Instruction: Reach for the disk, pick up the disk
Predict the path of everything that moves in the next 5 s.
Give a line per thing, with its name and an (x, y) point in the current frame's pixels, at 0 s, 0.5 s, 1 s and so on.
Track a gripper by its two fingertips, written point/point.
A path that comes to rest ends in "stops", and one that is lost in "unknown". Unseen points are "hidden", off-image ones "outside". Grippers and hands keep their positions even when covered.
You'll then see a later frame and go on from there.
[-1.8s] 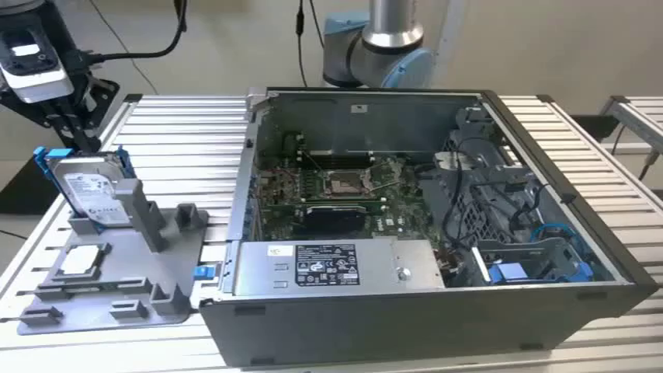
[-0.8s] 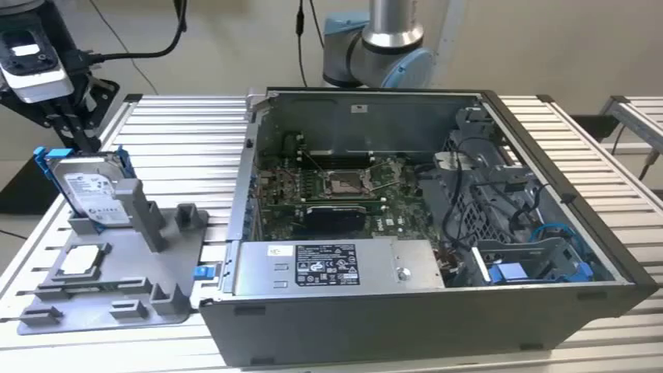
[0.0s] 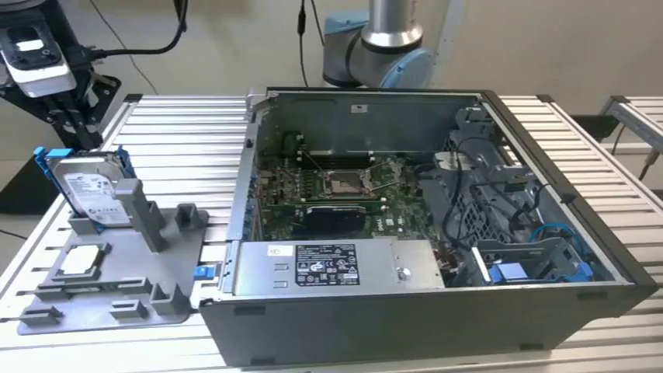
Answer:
gripper: (96, 147)/(96, 147) (85, 143)/(85, 143) (68, 142)/(68, 142) (56, 142)/(56, 142) (53, 144)/(53, 144) stops

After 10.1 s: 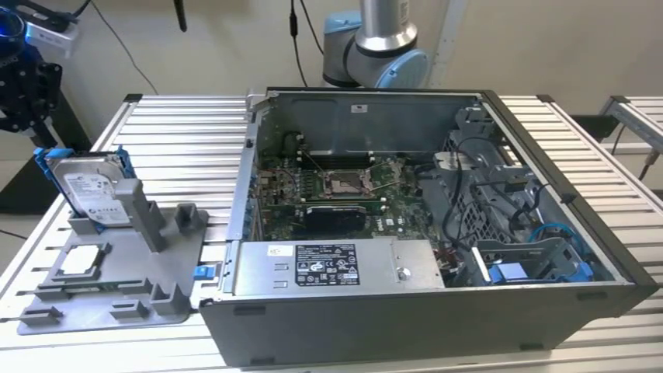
gripper: (49, 147)/(49, 147) (48, 148)/(48, 148) (48, 148)/(48, 148) (48, 148)/(48, 148) (48, 148)/(48, 148) (48, 148)/(48, 148) (52, 139)/(40, 153) (59, 122)/(25, 162) (62, 125)/(28, 165) (65, 127)/(33, 167) (68, 129)/(37, 170)

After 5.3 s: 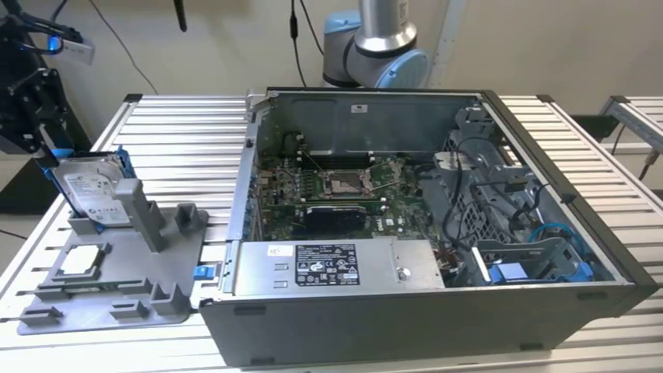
gripper: (70, 132)/(40, 173) (73, 137)/(44, 178) (76, 142)/(48, 182) (79, 146)/(52, 187) (81, 151)/(56, 191) (83, 154)/(60, 195) (85, 157)/(64, 198) (80, 183)/(80, 183) stops

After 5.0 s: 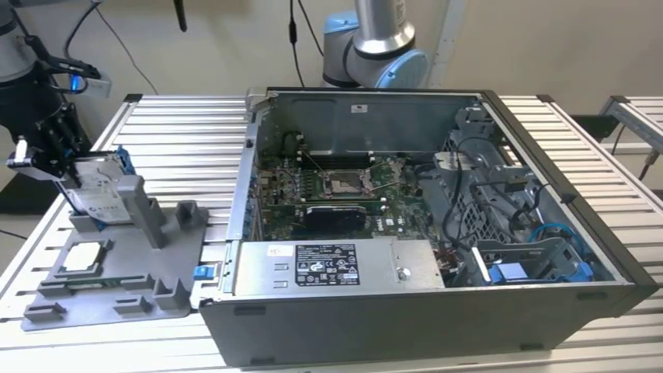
hard disk in blue caddy: (97, 188) (92, 178) (87, 169) (82, 160) (78, 151) (73, 142) (69, 133) (66, 127) (59, 113) (52, 97) (46, 83)
gripper: (79, 182)/(79, 182) (73, 172)/(73, 172) (64, 161)/(64, 161) (54, 148)/(54, 148) (44, 136)/(44, 136) (38, 126)/(38, 126) (38, 121)/(38, 121) (36, 115)/(36, 115) (27, 100)/(27, 100) (16, 83)/(16, 83) (4, 65)/(4, 65)

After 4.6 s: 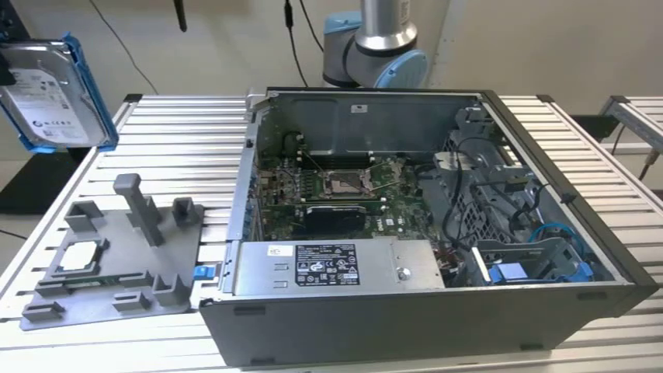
hard disk in blue caddy: (51, 94) (44, 81) (38, 67) (33, 55) (30, 46) (27, 36) (32, 34) (40, 34) (48, 34) (67, 34) (86, 34)
gripper: (14, 80)/(14, 80) (1, 61)/(1, 61) outside outside outside outside outside outside outside (21, 6)/(21, 6) (45, 6)/(45, 6)

